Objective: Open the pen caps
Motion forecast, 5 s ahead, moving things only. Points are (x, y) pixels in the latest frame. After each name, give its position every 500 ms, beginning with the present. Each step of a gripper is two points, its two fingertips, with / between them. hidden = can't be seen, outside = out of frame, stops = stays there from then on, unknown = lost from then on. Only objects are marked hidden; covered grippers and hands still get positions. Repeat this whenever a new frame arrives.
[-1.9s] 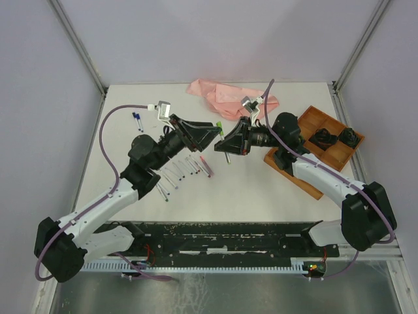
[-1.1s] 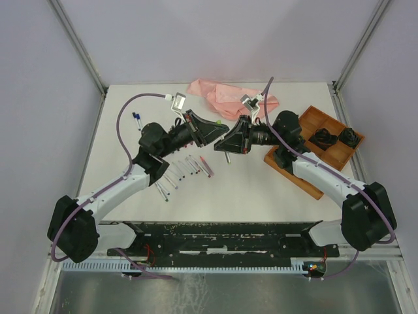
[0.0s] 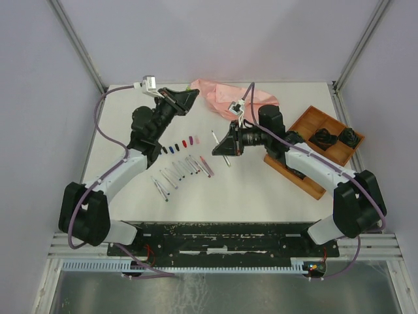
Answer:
white pen with light green end: (221, 148) (223, 149) (225, 148) (225, 148) (225, 148) (225, 148) (226, 148) (224, 151) (222, 158) (220, 163) (218, 164)
light green pen cap: (189, 90) hidden hidden hidden hidden (204, 138) stops
robot's left gripper: (196, 90)/(197, 90) (207, 123)/(208, 122) (208, 132)/(209, 131) (203, 136)/(205, 135) (202, 138)/(204, 138) (201, 138)/(204, 137) (194, 130)/(197, 129) (170, 147)/(177, 145) (162, 152)/(170, 150) (157, 155)/(166, 153) (158, 158)/(167, 156)
robot's right gripper: (213, 152)/(213, 151) (217, 152)/(217, 151) (218, 150)/(218, 150) (218, 151)/(219, 150) (218, 151)/(219, 150) (218, 151)/(219, 150) (219, 152)/(219, 151) (218, 153)/(218, 152) (217, 160)/(218, 160) (217, 164)/(218, 164) (215, 164)/(218, 163)

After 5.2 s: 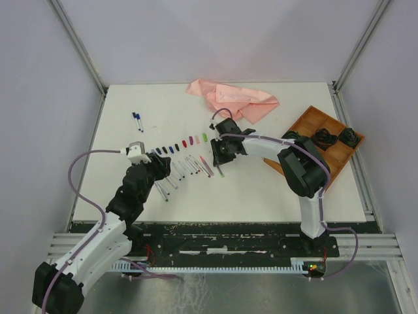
robot's left gripper: (159, 160)/(168, 157) (157, 148)/(171, 143) (153, 128)/(165, 121) (142, 114)/(154, 108) (139, 120)/(145, 117) (137, 119)/(142, 117) (138, 122)/(143, 120) (139, 123)/(142, 121) (139, 124)/(142, 123) (140, 124)/(142, 123) (137, 127)/(143, 125)
robot's right gripper: (215, 165)/(218, 164) (218, 158)/(223, 157) (219, 143)/(223, 140) (219, 148)/(221, 146) stops

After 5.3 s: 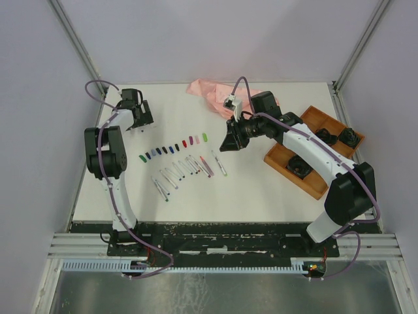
thin white pen barrel: (140, 124) (140, 124) (140, 124) (143, 123) (145, 123) (147, 122) (146, 122) (144, 123) (146, 119) (160, 121) (181, 136)
robot's left gripper: (131, 128)/(148, 123) (128, 124)/(145, 119) (123, 123)/(140, 117) (131, 123)/(138, 121) (135, 125)/(141, 124) (136, 121)/(144, 118) (136, 123)/(145, 119) (141, 122)/(143, 122) (146, 123)/(146, 123) (161, 100)/(161, 100) (191, 132)/(191, 132)
robot's right gripper: (221, 149)/(222, 147) (221, 148)/(223, 146) (221, 148)/(223, 146) (221, 148)/(223, 146) (221, 148)/(223, 146) (221, 148)/(223, 146) (221, 148)/(223, 146) (221, 148)/(223, 146) (222, 147)/(224, 145) (231, 144)/(236, 132) (228, 151)/(231, 139)

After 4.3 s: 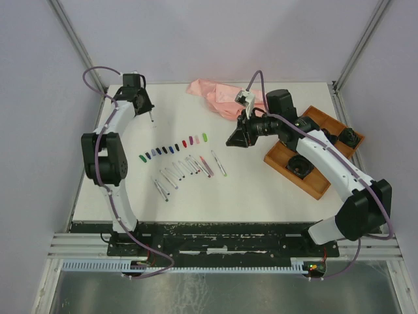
thin white pen barrel: (150, 114) (171, 129) (193, 144) (201, 147) (212, 153) (213, 155) (213, 156) (213, 155) (212, 153) (217, 154) (231, 153)
blue pen cap: hidden hidden (193, 133) (196, 133) (208, 140) (208, 142) (208, 145) hidden hidden hidden hidden
robot's left gripper: (151, 109)/(151, 109) (183, 117)/(183, 117) (196, 140)/(196, 140) (199, 141)/(199, 141) (211, 147)/(211, 147) (205, 143)/(214, 149) (206, 132)/(212, 134) (215, 139)/(215, 139) (191, 99)/(192, 99) (188, 95)/(189, 94) (213, 126)/(214, 125)
robot's right gripper: (227, 143)/(228, 140) (228, 144)/(232, 133) (228, 147)/(230, 134) (213, 156)/(215, 145) (209, 158)/(210, 152) (209, 155)/(209, 155) (211, 160)/(211, 160) (212, 163)/(212, 163) (205, 153)/(205, 153) (220, 152)/(220, 152) (232, 159)/(232, 159)

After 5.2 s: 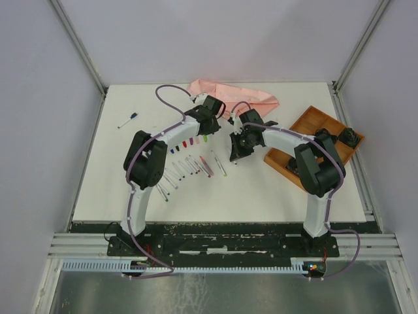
robot's left gripper: (212, 130)/(213, 129) (212, 131)/(213, 130) (211, 135)/(214, 134) (211, 135)/(215, 134) (199, 113)/(206, 112) (156, 102)/(172, 100) (126, 120)/(142, 116) (119, 117)/(135, 112) (126, 122)/(136, 118) (129, 124)/(133, 123) (133, 124)/(133, 124)
robot's right gripper: (233, 159)/(233, 159) (231, 162)/(232, 161) (229, 162)/(232, 161) (229, 161)/(232, 161) (231, 147)/(235, 146) stops

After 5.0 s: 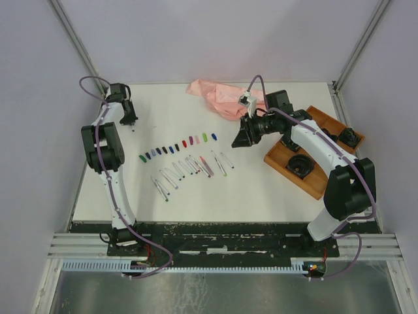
white pen with blue cap: (131, 122) (135, 111) (185, 109) (202, 133) (211, 139) (215, 142) (215, 142) (214, 142) (214, 144) stops
robot's left gripper: (133, 124)/(133, 124) (137, 112)/(137, 112) (185, 109)/(185, 109) (204, 135)/(204, 135) (213, 142)/(213, 142) (216, 144)/(216, 144) (217, 144)/(217, 144) (203, 136)/(212, 144) (211, 126)/(216, 129) stops
robot's right gripper: (233, 145)/(235, 143) (232, 142)/(233, 139) (231, 141)/(234, 132) (221, 148)/(221, 137) (214, 157)/(214, 148) (212, 156)/(212, 154) (212, 156)/(212, 155) (212, 156)/(212, 154) (212, 159)/(212, 158) stops

